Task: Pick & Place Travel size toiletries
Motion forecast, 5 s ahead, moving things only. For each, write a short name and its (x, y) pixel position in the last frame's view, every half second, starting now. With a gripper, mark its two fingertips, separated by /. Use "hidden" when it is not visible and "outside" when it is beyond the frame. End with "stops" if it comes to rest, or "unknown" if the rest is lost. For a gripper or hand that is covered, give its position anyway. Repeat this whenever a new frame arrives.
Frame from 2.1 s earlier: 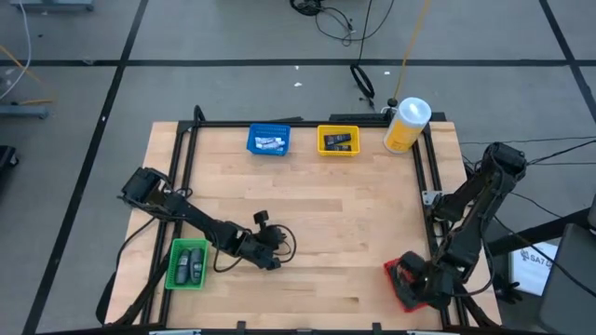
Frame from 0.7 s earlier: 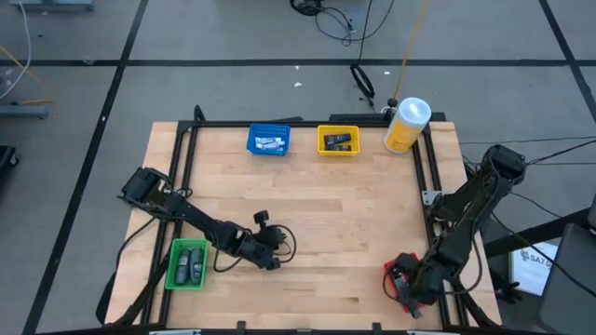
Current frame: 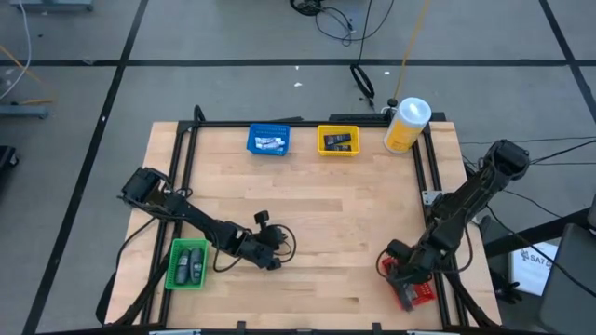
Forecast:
robot's left gripper: (288, 236)/(288, 237) (288, 237)/(288, 238) (289, 237)/(289, 238) (290, 237)/(290, 238) (271, 220)/(272, 221) (250, 206)/(250, 208) (237, 201)/(237, 202) (234, 196)/(234, 197) (232, 193)/(232, 194) (234, 189)/(234, 190) (234, 187)/(234, 188)
robot's right gripper: (397, 281)/(397, 281) (395, 280)/(395, 280) (358, 280)/(358, 279) (380, 261)/(380, 261) (338, 233)/(338, 233) (342, 222)/(342, 222) stops

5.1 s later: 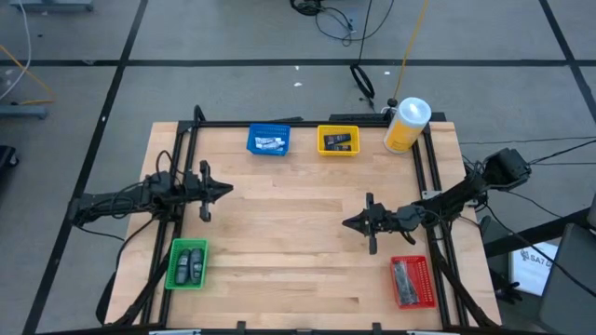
robot's right gripper: (342, 222)/(342, 222) (342, 222)/(342, 222) (343, 220)/(343, 220) (359, 206)/(359, 206) (369, 203)/(369, 203) (375, 206)/(375, 206) stops

